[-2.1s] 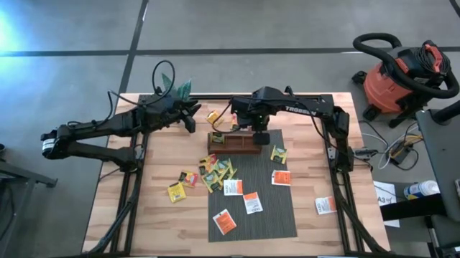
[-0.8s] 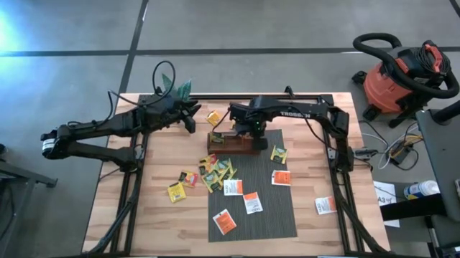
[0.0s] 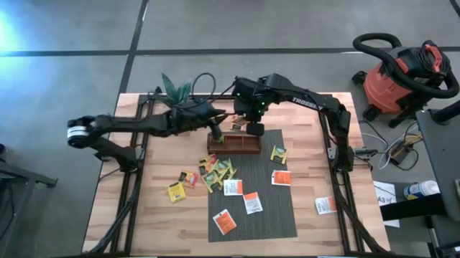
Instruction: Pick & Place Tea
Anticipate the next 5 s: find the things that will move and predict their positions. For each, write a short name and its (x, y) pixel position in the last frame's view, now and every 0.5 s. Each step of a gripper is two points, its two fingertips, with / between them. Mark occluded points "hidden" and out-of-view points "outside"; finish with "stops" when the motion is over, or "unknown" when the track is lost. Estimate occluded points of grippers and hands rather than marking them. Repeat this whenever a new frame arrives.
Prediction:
robot's left gripper: (226, 111)/(228, 115) (239, 118)/(240, 122) (239, 123)/(241, 127) (241, 125)/(243, 129) stops

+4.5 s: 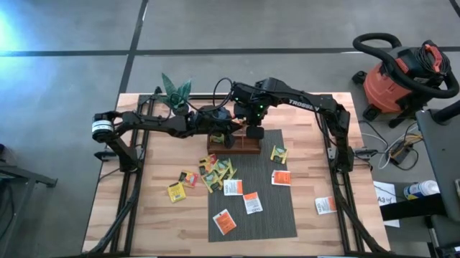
robot's left gripper: (242, 126)/(242, 126) (242, 126)/(242, 126) (239, 123)/(241, 128) (221, 123)/(223, 129) (203, 116)/(207, 121) (200, 117)/(204, 121) (214, 121)/(217, 126) (239, 131)/(241, 136) (242, 134)/(244, 139) (241, 135)/(243, 139) (224, 130)/(227, 135)
robot's right gripper: (249, 124)/(249, 124) (249, 126)/(249, 126) (252, 123)/(252, 123) (256, 133)/(256, 133) (254, 137)/(254, 137) (255, 137)/(255, 137) (248, 134)/(248, 134) (254, 135)/(254, 135) (251, 132)/(251, 132) (252, 130)/(252, 130) (256, 134)/(256, 134)

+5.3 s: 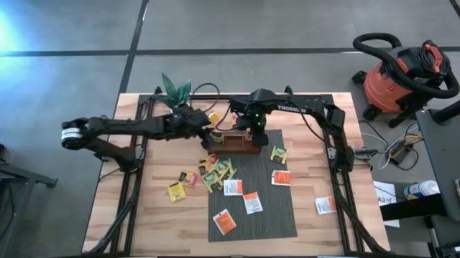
robot's left gripper: (210, 122)/(213, 127) (197, 120)/(201, 124) stops
robot's right gripper: (256, 134)/(256, 134) (253, 134)/(253, 134) (252, 134)/(252, 134) (253, 135)/(252, 130) (245, 125)/(245, 118) (236, 108)/(239, 105) (237, 117)/(239, 114) (242, 115)/(245, 112) (230, 120)/(233, 119) (238, 122)/(241, 120) (238, 117)/(240, 114)

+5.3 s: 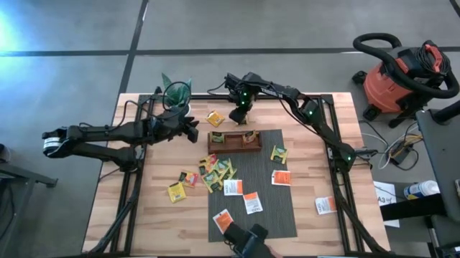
red and yellow tea bag: (243, 119) (257, 116) (265, 114) (267, 115) (271, 117) (273, 119) (272, 119) (272, 119) (272, 119) (270, 120) (267, 118)
robot's left gripper: (194, 118)/(198, 121) (194, 118)/(198, 121) (194, 118)/(198, 121) (207, 115)/(211, 119) (216, 110)/(220, 114) (223, 109)/(226, 114) (245, 109)/(248, 113) (258, 113)/(260, 117) (256, 112)/(259, 116) (253, 111)/(256, 115) (249, 111)/(253, 114)
robot's right gripper: (241, 118)/(242, 115) (259, 115)/(261, 113) (259, 101)/(261, 99) (267, 108)/(269, 107) (268, 112)/(270, 111) (274, 116)/(276, 115) (283, 110)/(284, 109) (283, 119)/(284, 119) (276, 119)/(277, 119) (271, 123)/(273, 123) (269, 119)/(270, 120)

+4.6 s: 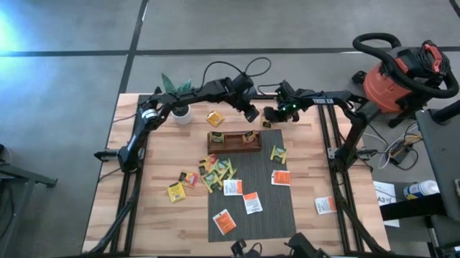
red and yellow tea bag: (269, 120) (267, 118) (264, 118) (263, 118) (263, 118) (261, 118) (258, 119) (255, 120) stops
robot's left gripper: (252, 109)/(255, 112) (248, 114)/(252, 116) (248, 117)/(252, 118) (249, 115)/(253, 116) (248, 116)/(252, 116) (250, 115)/(254, 115) (243, 122)/(247, 121) (247, 122)/(252, 122) (245, 121)/(250, 121) (242, 117)/(246, 117) (244, 111)/(249, 110)
robot's right gripper: (271, 122)/(272, 122) (268, 119)/(269, 119) (259, 117)/(260, 117) (264, 111)/(265, 111) (265, 109)/(266, 108) (264, 119)/(265, 119) (259, 118)/(260, 118) (256, 119)/(257, 119) stops

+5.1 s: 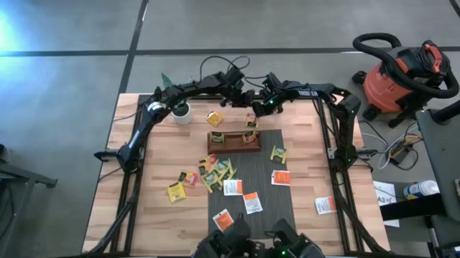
red and yellow tea bag: (252, 120) (261, 119) (269, 117) (276, 116) (275, 115) hidden hidden hidden hidden hidden hidden
robot's left gripper: (247, 107)/(251, 106) (246, 109)/(250, 108) (254, 110)/(258, 111) (256, 110)/(260, 112) (248, 107)/(251, 110) (246, 106)/(250, 109) (246, 119)/(249, 124) (249, 128)/(251, 133) (248, 136)/(250, 141) (244, 155)/(246, 161) (258, 158)/(261, 163)
robot's right gripper: (255, 117)/(256, 117) (265, 117)/(266, 117) (288, 121)/(289, 120) (282, 111)/(283, 110) (276, 117)/(277, 117) (294, 133)/(295, 133) (297, 153)/(298, 153) (297, 147)/(299, 147) (296, 152)/(297, 152) (294, 169)/(295, 169) (292, 171)/(293, 171)

